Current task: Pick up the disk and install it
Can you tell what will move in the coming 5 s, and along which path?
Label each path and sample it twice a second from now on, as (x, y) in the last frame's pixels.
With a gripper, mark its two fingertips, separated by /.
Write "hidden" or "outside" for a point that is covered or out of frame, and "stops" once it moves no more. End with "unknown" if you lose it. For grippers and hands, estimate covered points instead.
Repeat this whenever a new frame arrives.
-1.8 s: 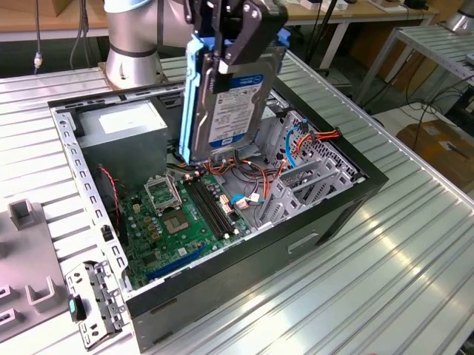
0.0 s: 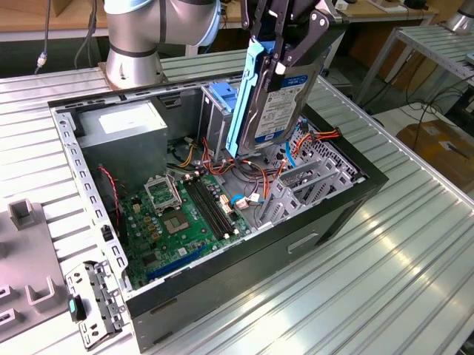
hard disk in blue caddy: (275, 98) (275, 98) (279, 103) (287, 110) (300, 114) (308, 117) (313, 120) (317, 122) (322, 125) (323, 128) (324, 130)
gripper: (258, 76)/(272, 89) (258, 76)/(272, 89) (259, 77)/(273, 90) (271, 91)/(286, 104) (284, 94)/(299, 107) (298, 94)/(312, 106) (302, 96)/(316, 108) (304, 104)/(319, 117) (311, 107)/(326, 119) (316, 108)/(330, 121) (316, 111)/(330, 123)

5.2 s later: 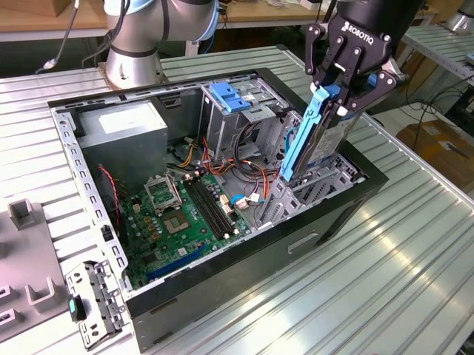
hard disk in blue caddy: (324, 131) (324, 133) (324, 134) (324, 136) (324, 137) (324, 138) (323, 141) (322, 142) (322, 142) (320, 147) (313, 158)
gripper: (316, 113)/(329, 125) (315, 118)/(329, 130) (315, 118)/(329, 130) (316, 118)/(330, 131) (316, 119)/(329, 131) (315, 121)/(328, 133) (314, 123)/(327, 135) (314, 123)/(327, 136) (314, 123)/(327, 136) (313, 123)/(327, 136) (309, 127)/(325, 143)

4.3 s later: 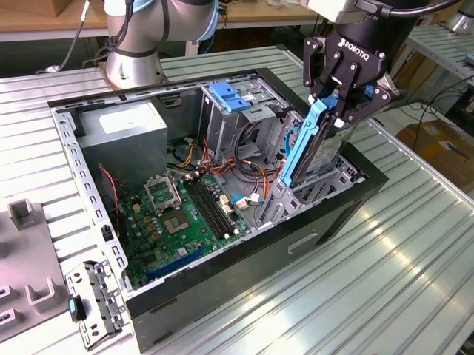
hard disk in blue caddy: (322, 142) (316, 153) (309, 165) (303, 176) (297, 188) stops
gripper: (314, 123)/(327, 136) (310, 125)/(327, 141) (308, 131)/(323, 146) (311, 148)/(311, 148) (309, 151)/(310, 151) (309, 151)/(309, 152) (309, 152)/(309, 152) (309, 152)/(309, 152) (313, 150)/(313, 151) (322, 147)/(323, 147) (323, 146)/(324, 147)

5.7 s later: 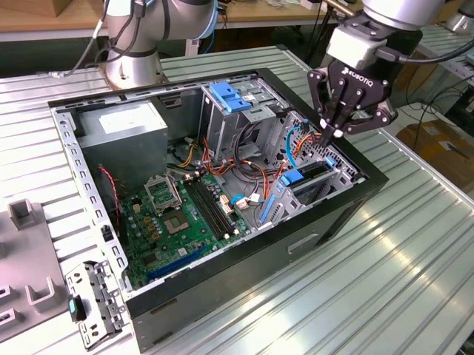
gripper: (325, 143)/(326, 143) (328, 140)/(329, 140) (334, 136)/(334, 136) (337, 132)/(337, 132) (337, 130)/(337, 130) (337, 130)/(338, 130) (338, 129)/(338, 129) (338, 127)/(338, 127) stops

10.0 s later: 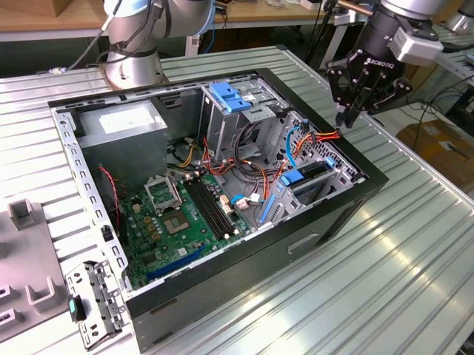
gripper: (339, 123)/(347, 124) (339, 125)/(350, 128) (335, 129)/(350, 132) (333, 133)/(348, 136) (340, 132)/(344, 132) (340, 132)/(343, 133) (337, 134)/(341, 134) (337, 134)/(341, 135) (334, 135)/(337, 136) stops

